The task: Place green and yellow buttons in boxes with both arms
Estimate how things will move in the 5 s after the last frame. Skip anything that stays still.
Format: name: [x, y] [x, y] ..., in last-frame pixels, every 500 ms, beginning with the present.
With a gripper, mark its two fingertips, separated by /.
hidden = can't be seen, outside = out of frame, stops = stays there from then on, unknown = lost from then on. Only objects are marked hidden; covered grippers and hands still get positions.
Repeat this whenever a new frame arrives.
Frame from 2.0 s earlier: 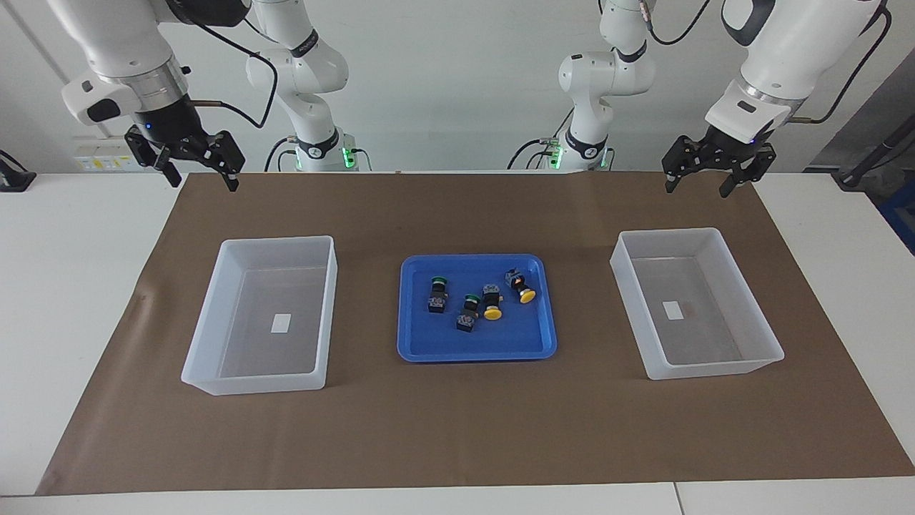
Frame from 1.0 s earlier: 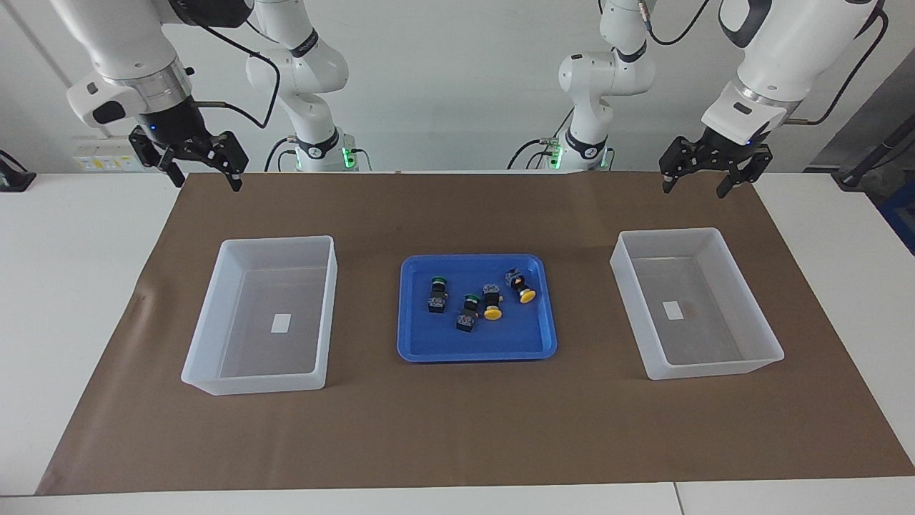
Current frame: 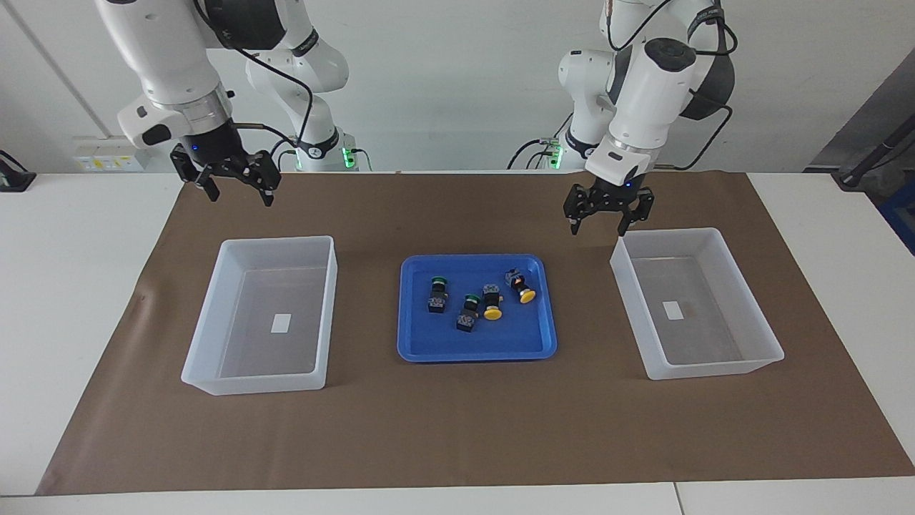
green push button: [437, 295] [437, 295] [437, 295] [437, 295] [437, 295] [436, 295] [384, 286] [288, 297] [262, 327] [267, 342] [267, 343]
yellow push button: [520, 288] [520, 288] [520, 288] [521, 287] [536, 279] [619, 285] [682, 300] [689, 322] [681, 343] stops
robot's left gripper: [577, 232]/[620, 233] [526, 263]/[564, 262] [507, 271]/[544, 271] [503, 286]/[523, 285] [523, 277]/[536, 276] [607, 281]/[622, 280] [676, 299]/[691, 298] [678, 317]/[692, 317] [669, 341]/[682, 340] [674, 345]/[715, 344] [655, 308]/[701, 310]
robot's right gripper: [217, 198]/[267, 203] [271, 237]/[317, 240] [335, 272]/[378, 275] [401, 285]/[438, 288] [419, 295]/[449, 297] [430, 296]/[446, 297] [390, 287]/[408, 290] [269, 294]/[289, 293] [256, 330]/[275, 328] [247, 335]/[285, 332] [248, 307]/[293, 307]

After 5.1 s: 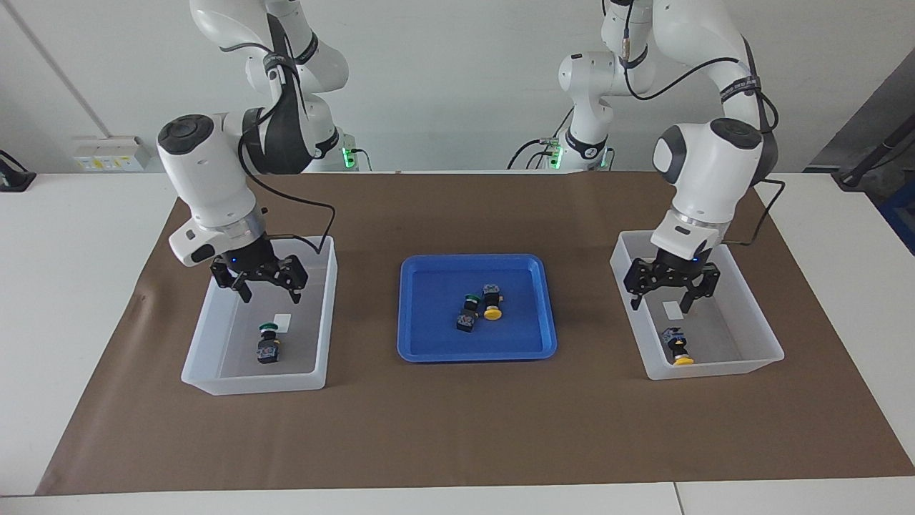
green push button: [467, 313] [467, 313] [467, 313] [467, 313] [467, 313] [467, 313] [467, 313] [467, 313] [459, 311] [379, 291] [285, 275]
yellow push button: [492, 302] [492, 302] [492, 302] [495, 302] [530, 302] [623, 299] [700, 305] [707, 321] [702, 334] [696, 340] [692, 343]
robot's left gripper: [639, 307]/[685, 310] [536, 296]/[578, 303] [479, 292]/[516, 299] [488, 299]/[508, 302] [519, 298]/[536, 300] [613, 292]/[631, 292] [694, 298]/[713, 297] [697, 313]/[714, 311] [690, 328]/[706, 326] [687, 335]/[706, 332] [690, 332]/[729, 330]
robot's right gripper: [250, 300]/[295, 301] [234, 239]/[285, 242] [189, 192]/[243, 196] [198, 196]/[251, 200] [269, 241]/[319, 245] [366, 292]/[409, 298] [438, 300]/[478, 305] [448, 311]/[486, 316] [457, 313]/[475, 316] [363, 282]/[384, 285] [265, 275]/[286, 275]

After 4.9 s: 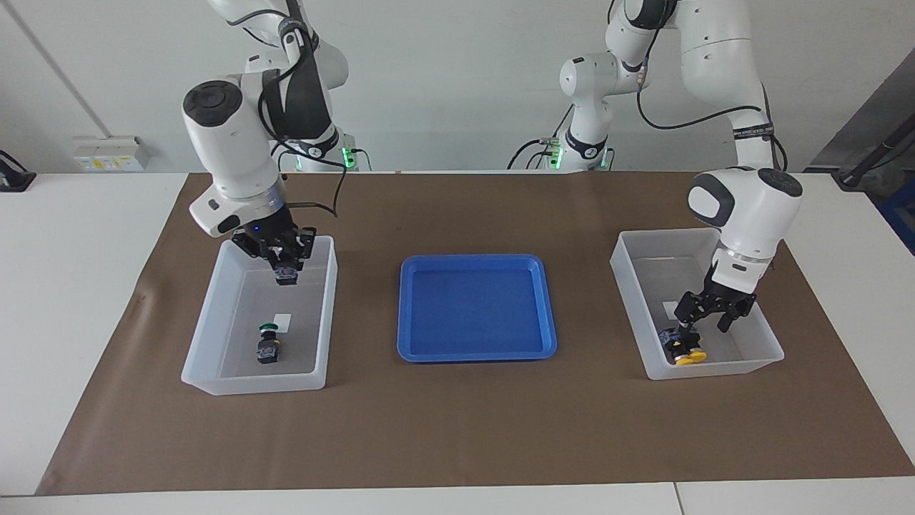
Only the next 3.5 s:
green push button: [286, 267] [282, 293] [284, 298] stops
robot's left gripper: [688, 334]/[724, 331] [678, 306]/[721, 309] [648, 262]/[694, 268] [667, 220]/[718, 226] [680, 200]/[733, 206] [672, 193]/[723, 199] [683, 191]/[733, 195] [690, 192]/[740, 194]
robot's right gripper: [274, 268]/[295, 268] [272, 294]/[291, 294] [265, 302]/[300, 301] [250, 281]/[296, 281] [221, 229]/[272, 230] [184, 194]/[237, 197] [182, 182]/[236, 185] [185, 183]/[239, 185]

